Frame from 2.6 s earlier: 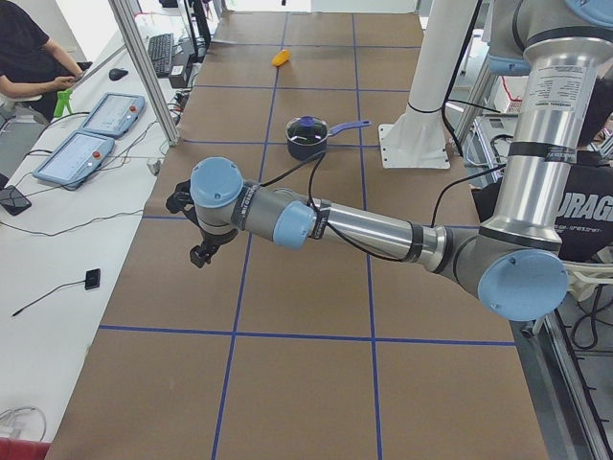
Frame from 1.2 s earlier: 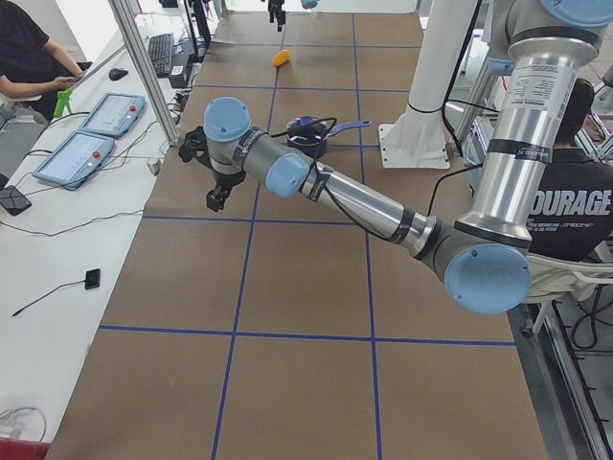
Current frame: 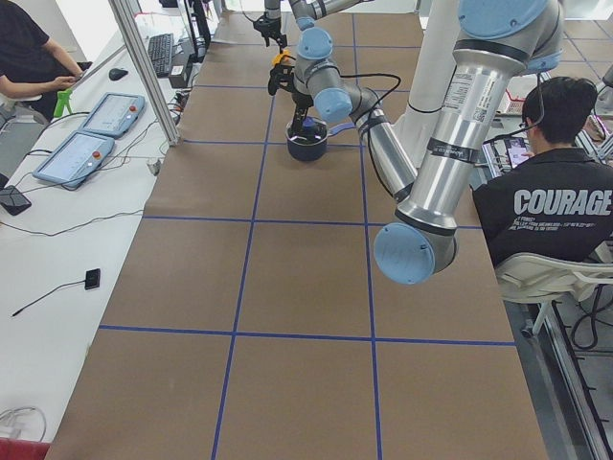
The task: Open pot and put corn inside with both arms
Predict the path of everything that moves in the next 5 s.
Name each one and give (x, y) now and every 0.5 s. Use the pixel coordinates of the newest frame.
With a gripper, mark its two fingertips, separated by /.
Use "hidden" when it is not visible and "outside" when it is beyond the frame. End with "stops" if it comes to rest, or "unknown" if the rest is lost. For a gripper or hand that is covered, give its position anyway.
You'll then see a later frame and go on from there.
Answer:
yellow corn cob: (281, 58) (280, 58) (280, 58) (280, 58) (278, 56) (277, 54) (276, 50) (275, 42) (274, 40) stops
robot's left gripper: (296, 132)/(304, 109) (307, 115)/(313, 94) (311, 114)/(316, 93) (311, 114)/(317, 93) (312, 114)/(317, 93) (316, 114)/(321, 94) (313, 115)/(317, 97) (306, 116)/(310, 100) (297, 124)/(302, 109) (293, 129)/(300, 114) (294, 130)/(301, 115)
robot's right gripper: (281, 55)/(269, 48) (285, 58)/(272, 51) (286, 60)/(274, 53) (285, 61)/(277, 57) (284, 62)/(278, 59) (281, 61)/(276, 59) (278, 53)/(273, 50) (277, 44)/(272, 41) stops

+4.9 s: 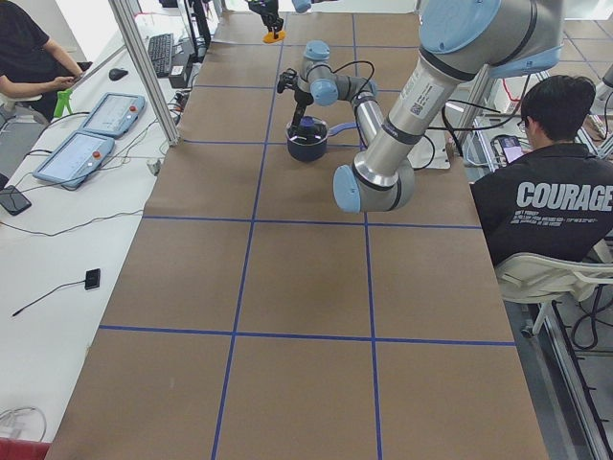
yellow corn cob: (274, 36) (273, 36) (272, 35) (270, 36) (268, 40) (270, 46) (272, 53) (279, 65) (287, 79) (293, 93) (297, 104)
glass lid with blue knob: (306, 128) (306, 128) (306, 128) (306, 128) (306, 128) (306, 127) (306, 125) (297, 137) (285, 154) (275, 173) (270, 196)
robot's left gripper: (294, 130)/(300, 115) (297, 129)/(303, 114) (302, 130)/(308, 115) (304, 131)/(310, 117) (304, 131)/(309, 118) (304, 130)/(309, 119) (304, 128)/(309, 117) (298, 129)/(304, 118) (283, 147)/(292, 136) (267, 173)/(278, 162) (254, 206)/(267, 194)
robot's right gripper: (276, 40)/(272, 38) (275, 39)/(270, 36) (274, 39)/(270, 36) (272, 37)/(267, 35) (269, 42)/(265, 40) (270, 47)/(266, 44) (274, 55)/(270, 52) (280, 66)/(277, 63) (286, 82)/(283, 79) (293, 97)/(291, 93) (299, 110)/(297, 106)

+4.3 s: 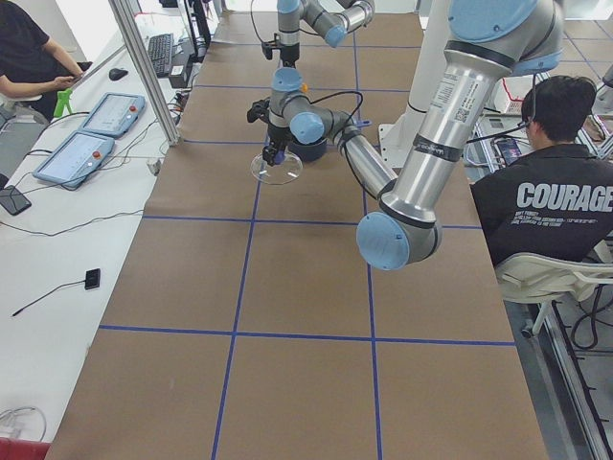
yellow corn cob: (292, 89) (296, 100) (300, 112) (304, 123) (305, 132) (306, 140) stops
glass lid with blue knob: (277, 166) (271, 189) (266, 212) (261, 235) (263, 242) (265, 251) (269, 258) (272, 264) (274, 267) stops
robot's left gripper: (271, 165)/(281, 154) (258, 196)/(270, 185) (252, 223)/(265, 210) (253, 234)/(267, 221) (254, 236)/(268, 224) (258, 250)/(271, 237) (262, 260)/(276, 247) (265, 265)/(279, 251) (266, 267)/(279, 254) (266, 268)/(279, 255) (266, 273)/(279, 259)
robot's right gripper: (291, 93)/(289, 89) (298, 105)/(296, 101) (301, 120)/(298, 115) (304, 128)/(301, 123) (306, 131)/(303, 126) (305, 130)/(298, 118) (298, 123)/(292, 111) stops

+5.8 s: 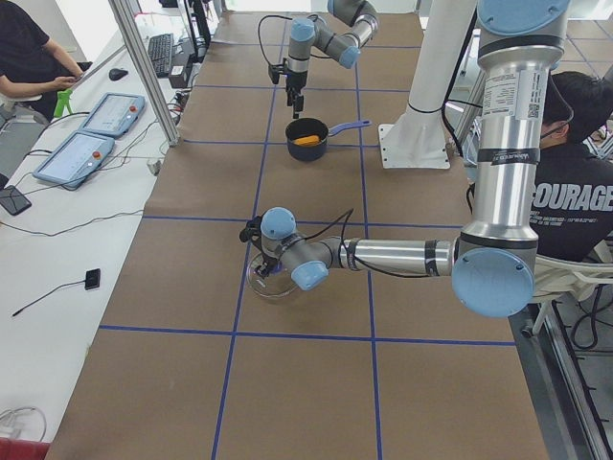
robot's left gripper: (266, 274)/(280, 259) (265, 274)/(281, 257) (267, 269)/(284, 251) (257, 265)/(277, 246) (219, 264)/(240, 243) (196, 278)/(218, 252) (192, 299)/(214, 269) (202, 305)/(223, 273) (205, 304)/(225, 271) (211, 306)/(229, 273) (240, 316)/(257, 283)
robot's right gripper: (294, 119)/(288, 108) (292, 118)/(287, 106) (285, 103)/(278, 93) (272, 81)/(266, 72) (260, 61)/(256, 51) (257, 31)/(253, 22) (265, 14)/(263, 6) (273, 6)/outside stops

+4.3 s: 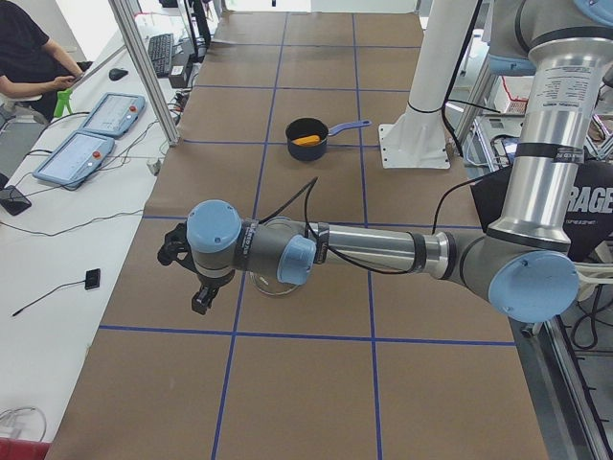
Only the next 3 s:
robot's left gripper: (207, 305)/(227, 272) (231, 314)/(249, 281) (243, 316)/(260, 283) (233, 310)/(249, 277) (227, 305)/(244, 272) stops
robot's right gripper: (274, 8)/(275, 1) (276, 9)/(276, 2) (276, 9)/(277, 2) (278, 10)/(279, 2) (285, 12)/(285, 5) stops

